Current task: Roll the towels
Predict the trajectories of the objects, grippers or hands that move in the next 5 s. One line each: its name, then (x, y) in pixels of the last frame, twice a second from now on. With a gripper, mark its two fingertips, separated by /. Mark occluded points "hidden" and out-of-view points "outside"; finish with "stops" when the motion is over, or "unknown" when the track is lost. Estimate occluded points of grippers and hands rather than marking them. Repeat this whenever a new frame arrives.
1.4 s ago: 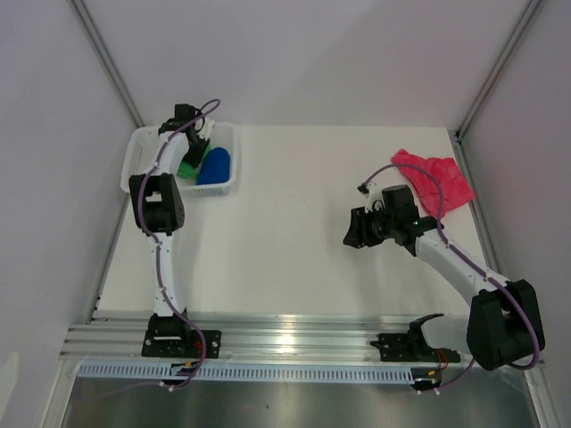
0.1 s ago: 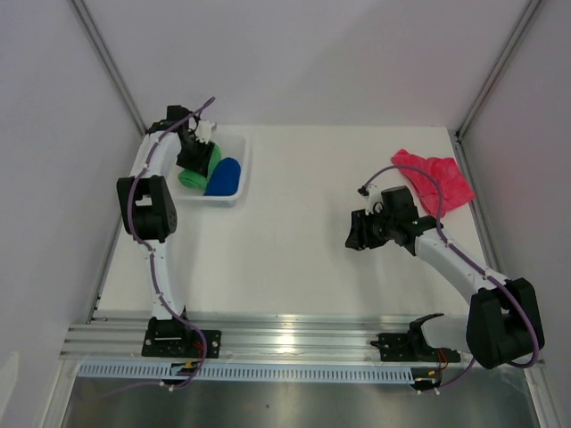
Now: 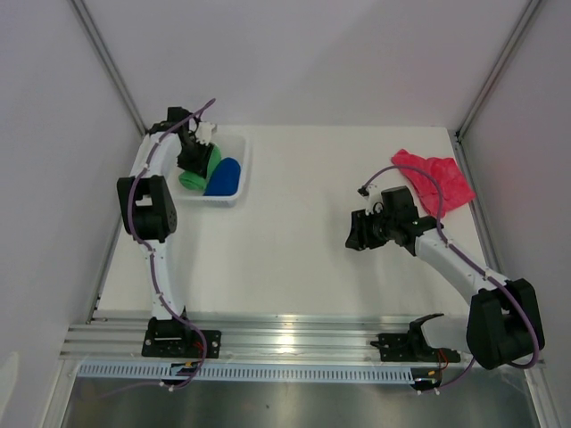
robot's left gripper: (198, 174)/(206, 177) (191, 184)/(199, 187) (194, 184)/(208, 191) (198, 184)/(211, 189) (196, 179)/(211, 186) (194, 179)/(211, 186) (193, 175)/(212, 182) (191, 165)/(211, 173) (185, 128)/(209, 138) (205, 111)/(228, 127) (221, 168)/(242, 182)
robot's right gripper: (347, 244)/(357, 241) (347, 244)/(358, 240) (346, 244)/(359, 240) (346, 244)/(359, 240) (346, 244)/(359, 240) (346, 244)/(359, 240) (347, 244)/(360, 241) (348, 242)/(361, 238) (374, 189)/(407, 180) (440, 175)/(453, 181) (428, 201)/(440, 208)

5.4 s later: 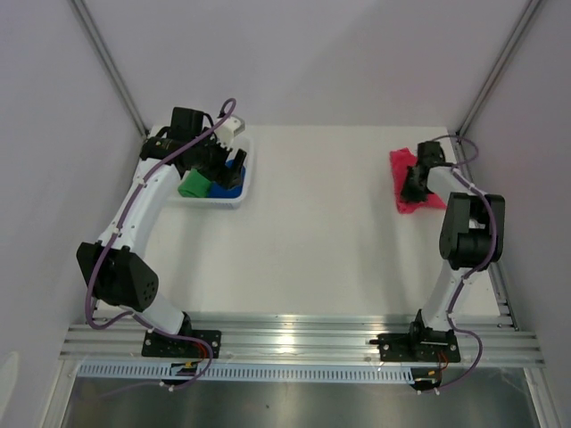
red towel: (416, 182) (309, 232) (272, 250) (272, 250) (280, 247) (325, 167) (332, 186) (340, 240) (341, 252) stops
robot's left gripper: (220, 168)/(241, 182) (222, 170)/(242, 185) (278, 211)/(290, 230) (273, 224)/(283, 236) (279, 228)/(279, 228) (257, 135)/(257, 135) (261, 142)/(261, 142) (310, 225)/(310, 225) (324, 238)/(330, 256) (253, 248)/(263, 260) (259, 251)/(267, 259)
robot's right gripper: (402, 202)/(402, 202) (308, 242)/(325, 235) (329, 229)/(343, 229) (303, 224)/(315, 226) (317, 233)/(317, 233) (386, 141)/(386, 141) (402, 151)/(402, 151) (393, 195)/(394, 195) (396, 193)/(409, 199) (328, 264)/(337, 262) (312, 282)/(321, 275)

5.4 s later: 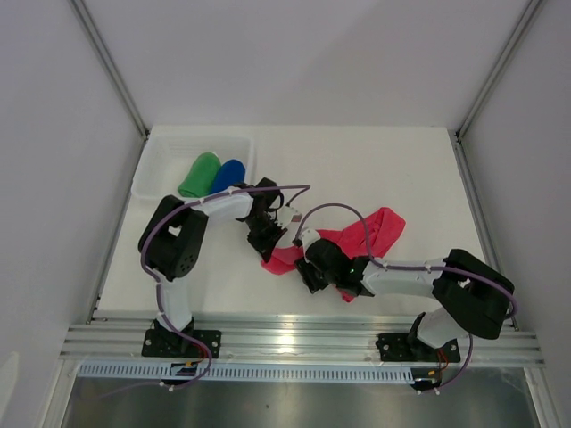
red towel: (341, 252) (334, 235) (323, 211) (326, 177) (391, 197) (334, 197) (315, 218) (302, 233) (302, 232) (302, 232) (300, 200)
robot's left gripper: (268, 261)/(268, 261) (256, 246)/(256, 246) (246, 152)/(246, 152) (219, 129)/(219, 129) (218, 104)/(218, 104) (247, 139)/(254, 151) (263, 205)/(270, 225) (274, 263)/(268, 285) (277, 267)/(265, 285) (272, 270)/(272, 270) (268, 175)/(268, 175)
robot's right gripper: (304, 281)/(314, 273) (324, 264)/(324, 264) (391, 161)/(391, 161) (427, 111)/(427, 111) (434, 91)/(434, 91) (329, 129)/(329, 129) (325, 233)/(325, 233) (328, 248)/(328, 248) (331, 253)/(331, 253) (336, 252)/(336, 252) (363, 186)/(363, 186)

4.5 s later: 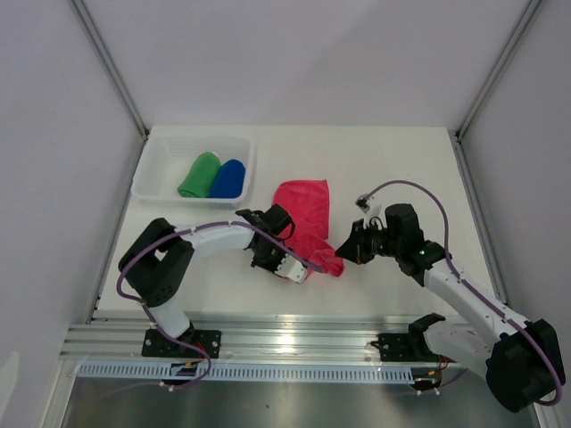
red towel: (302, 232) (300, 199) (299, 178) (305, 207) (310, 224) (309, 224) (308, 221) (309, 207) (308, 220) (307, 232) (305, 232)
robot's left gripper: (272, 270)/(272, 270) (268, 175)/(268, 175) (208, 139)/(208, 139) (216, 134)/(216, 134) (206, 169)/(206, 169) (208, 179)/(208, 179) (252, 127)/(252, 127) (275, 125)/(275, 125) (271, 143)/(271, 143) (274, 201)/(274, 201) (270, 215)/(270, 215)
robot's right gripper: (336, 252)/(336, 252) (363, 186)/(363, 186) (409, 143)/(409, 143) (419, 133)/(419, 133) (418, 167)/(418, 167) (423, 175)/(423, 175) (388, 121)/(388, 121) (364, 119)/(364, 119) (352, 137)/(352, 137) (352, 204)/(352, 204) (354, 219)/(354, 219)

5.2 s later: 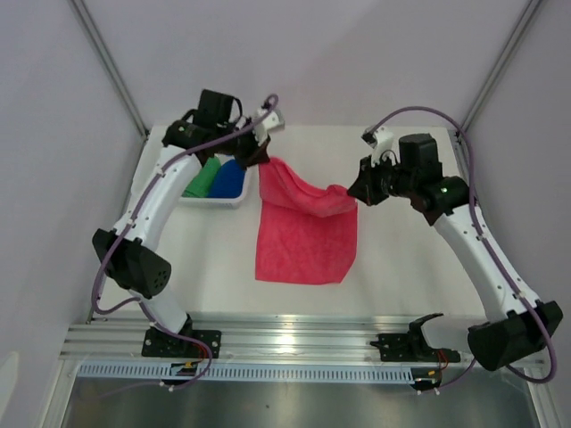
white plastic basket: (194, 171) (194, 171) (194, 171) (194, 171) (194, 171) (194, 171) (183, 160) stops
green rolled towel: (200, 176) (200, 176) (200, 176) (200, 176) (200, 176) (200, 176) (188, 167) (188, 167) (188, 167) hidden (188, 167)
blue rolled towel: (227, 180) (227, 180) (227, 180) hidden hidden (227, 180) (217, 169) (217, 169) (217, 169) hidden hidden
red towel: (303, 226) (292, 220) (302, 236) (312, 231) (315, 228) (318, 225) (306, 218) (306, 218) (309, 216) (334, 196) (318, 224)
robot's left gripper: (269, 161)/(269, 161) (286, 104)/(287, 104) (304, 149)/(319, 169) (279, 253)/(279, 276) (272, 251)/(270, 270) (270, 242)/(270, 242) (258, 201)/(262, 218) (285, 234)/(293, 252) (285, 248)/(288, 252) (260, 201)/(260, 201) (254, 233)/(252, 246)
robot's right gripper: (348, 192)/(348, 192) (297, 185)/(297, 185) (372, 169)/(372, 169) (391, 174)/(391, 174) (390, 186)/(390, 186) (392, 193)/(392, 193) (395, 204)/(395, 204) (395, 205)/(395, 205) (397, 205)/(397, 205) (408, 152)/(408, 152) (395, 174)/(395, 174)

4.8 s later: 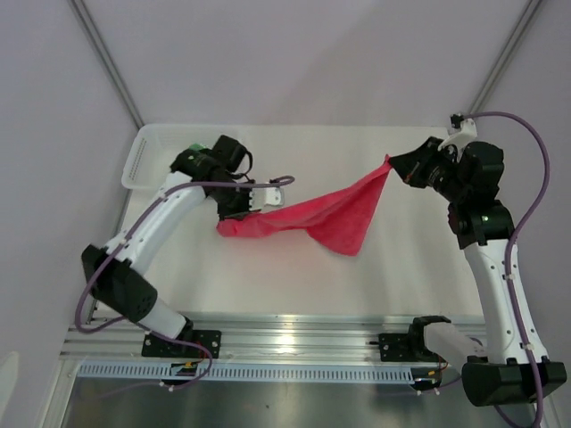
red towel: (321, 216) (312, 241) (312, 242) (313, 241) (316, 233) (330, 185) (344, 199) (340, 216) (331, 224) stops
robot's left gripper: (243, 218)/(243, 220) (264, 237)/(264, 258) (246, 262)/(242, 278) (247, 260)/(245, 269) (241, 260)/(241, 260) (225, 164)/(225, 164) (237, 160)/(237, 160) (261, 250)/(262, 256) (257, 251)/(259, 263) (263, 246)/(267, 257) (259, 247)/(262, 255)
robot's right gripper: (392, 159)/(392, 159) (391, 200)/(391, 200) (392, 199)/(392, 199) (395, 201)/(395, 201) (405, 200)/(405, 200) (443, 150)/(443, 150) (449, 137)/(449, 137) (397, 188)/(397, 188) (399, 189)/(399, 189) (405, 188)/(405, 188) (406, 189)/(406, 189)

